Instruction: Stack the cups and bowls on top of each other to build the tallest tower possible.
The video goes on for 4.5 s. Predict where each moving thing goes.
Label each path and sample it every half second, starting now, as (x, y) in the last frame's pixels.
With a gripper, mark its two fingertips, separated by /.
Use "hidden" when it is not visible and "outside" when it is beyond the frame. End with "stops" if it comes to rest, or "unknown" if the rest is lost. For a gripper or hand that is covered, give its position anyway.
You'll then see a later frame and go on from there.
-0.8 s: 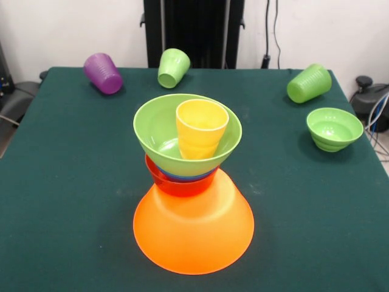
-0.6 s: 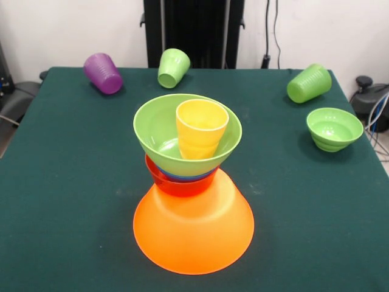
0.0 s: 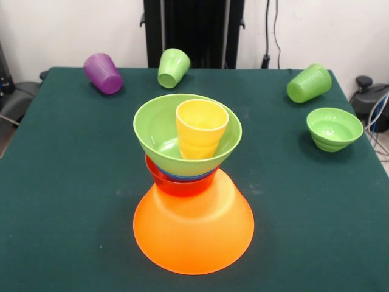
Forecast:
small pink-red bowl: hidden (192, 1) (195, 12) (192, 27) (198, 35) (205, 19) (203, 24) (204, 54) (210, 69) (210, 68)
gripper: outside (177, 8)/(177, 8) (179, 26)/(179, 26) (176, 40)/(176, 40) (184, 46)/(184, 46) (189, 28)/(189, 28) (178, 35)/(178, 35) (183, 72)/(183, 72) (191, 80)/(191, 80) (191, 78)/(191, 78)

